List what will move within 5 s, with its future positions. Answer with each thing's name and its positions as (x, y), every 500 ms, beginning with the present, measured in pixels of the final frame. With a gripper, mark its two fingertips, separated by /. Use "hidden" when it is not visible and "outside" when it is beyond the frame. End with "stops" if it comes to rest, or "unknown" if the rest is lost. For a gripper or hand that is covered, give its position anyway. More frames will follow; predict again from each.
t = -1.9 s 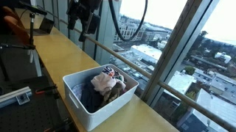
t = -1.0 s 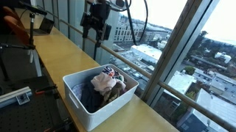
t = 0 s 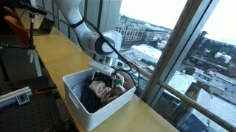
light pink printed shirt: (105, 86) (100, 93) (102, 86) (105, 69) (99, 42) (86, 20) (85, 30) (85, 40) (84, 49) (84, 58) (83, 66)
dark navy garment: (91, 98) (89, 101) (90, 94) (94, 79) (92, 56) (80, 39) (78, 44) (76, 49) (75, 55) (74, 61) (73, 68)
cream cloth: (119, 88) (115, 91) (108, 92) (96, 95) (96, 93) (98, 92) stops
bright pink garment: (122, 90) (121, 90) (119, 90) (115, 90) stops
brown plush toy: (111, 96) (107, 98) (107, 98) stops
gripper: (108, 92)/(96, 87) (96, 105)/(88, 100) (95, 96)/(93, 95) (103, 66)/(103, 66) (95, 28)/(95, 28) (74, 1)/(74, 1) (72, 6)/(72, 6) (83, 27)/(83, 27) (83, 39)/(81, 39) (89, 42)/(81, 39) (99, 43)/(88, 39)

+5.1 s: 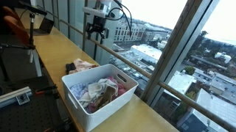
cream cloth: (98, 92) (98, 92) (97, 92) (94, 94) (93, 96) (93, 96) (94, 93) (99, 82) (98, 59) (86, 26) (64, 6)
bright pink garment: (115, 90) (115, 90) (115, 90) (115, 93) (114, 94) (115, 94) (116, 94) (115, 86) (112, 62) (101, 28) (83, 4)
blue patterned garment: (85, 93) (85, 93) (85, 93) (85, 93) (85, 93) (85, 93) (85, 93) (89, 93) (94, 85) (94, 65) (80, 42)
brown plush toy: (105, 97) (105, 97) (106, 97) (106, 98) (104, 98) (103, 99) (99, 100) (96, 105) (97, 107) stops
gripper: (101, 44)/(90, 40) (115, 62)/(102, 58) (120, 86)/(108, 82) (117, 101)/(105, 96) (113, 105)/(103, 100) (109, 105)/(105, 103) (107, 101)/(107, 101) (111, 86)/(111, 86) (115, 55)/(115, 55) (102, 20)/(102, 20) outside

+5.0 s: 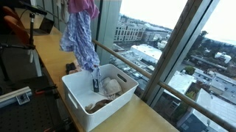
cream cloth: (64, 6) (59, 3) (65, 7) (49, 7) (59, 10) (79, 19) (82, 39) (79, 47) (79, 52) (82, 62) (82, 62)
bright pink garment: (83, 4) (79, 2) (83, 6) (67, 5) (76, 9) (94, 22) (95, 42) (90, 50) (89, 55) (88, 67) (88, 67)
blue patterned garment: (80, 42) (68, 38) (76, 40) (62, 38) (67, 40) (85, 46) (86, 59) (84, 64) (84, 65) hidden hidden
gripper: outside outside outside outside (72, 2)/(72, 2) (93, 13)/(93, 13) (93, 37)/(93, 37) (89, 43)/(89, 43) (89, 43)/(85, 43) (107, 43)/(97, 42) (127, 62)/(114, 58)

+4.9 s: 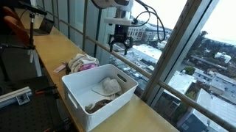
white towel: (108, 88) (108, 88) (108, 88) (108, 88) (108, 89) (109, 90) (112, 89) (118, 80) (119, 55) (96, 41) (80, 51)
gripper: (125, 55)/(112, 52) (129, 68)/(118, 64) (122, 76)/(112, 72) (117, 85)/(108, 81) (122, 92)/(113, 87) (121, 95)/(114, 90) (121, 93)/(118, 91) (125, 73)/(124, 72) (126, 41)/(125, 41) (99, 23)/(98, 23) (82, 38)/(81, 39)

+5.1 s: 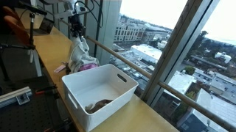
white towel: (79, 54) (80, 63) stops
brown plush toy: (98, 106) (98, 106) (98, 106) (98, 106) (98, 106) (97, 107) (95, 102) (94, 79) (91, 55) (80, 44) (77, 44)
gripper: (82, 41)/(81, 41) (90, 51)/(86, 51) (106, 52)/(96, 52) (113, 82)/(102, 79) (105, 105)/(94, 98) (101, 116)/(91, 109) (96, 117)/(91, 113) (96, 93)/(96, 93) (92, 59)/(92, 59) (78, 44)/(78, 44) (79, 47)/(79, 47)

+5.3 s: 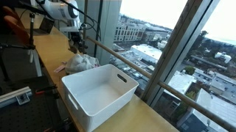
cream cloth: (82, 62) (82, 62) (82, 62) (82, 62) (82, 62) (82, 62) (82, 62) (82, 62) (82, 64) (78, 64) (74, 63)
white towel: (80, 64) (79, 64) (80, 64) (80, 64) (80, 64) (80, 64) (80, 64) (80, 64) (78, 66) (72, 67) (67, 67)
brown plush toy: (77, 48) (73, 58) (72, 59) (69, 60) (69, 60) (69, 60) (69, 60) (69, 60) (69, 61) (65, 61) (62, 60)
gripper: (79, 51)/(79, 51) (75, 60)/(72, 59) (84, 54)/(75, 53) (91, 47)/(81, 46) (92, 47)/(82, 45) (92, 47)/(82, 45) (92, 46)/(82, 45) (87, 56)/(78, 55) (86, 63)/(77, 63) (77, 68)/(73, 68) (67, 62)/(65, 62)

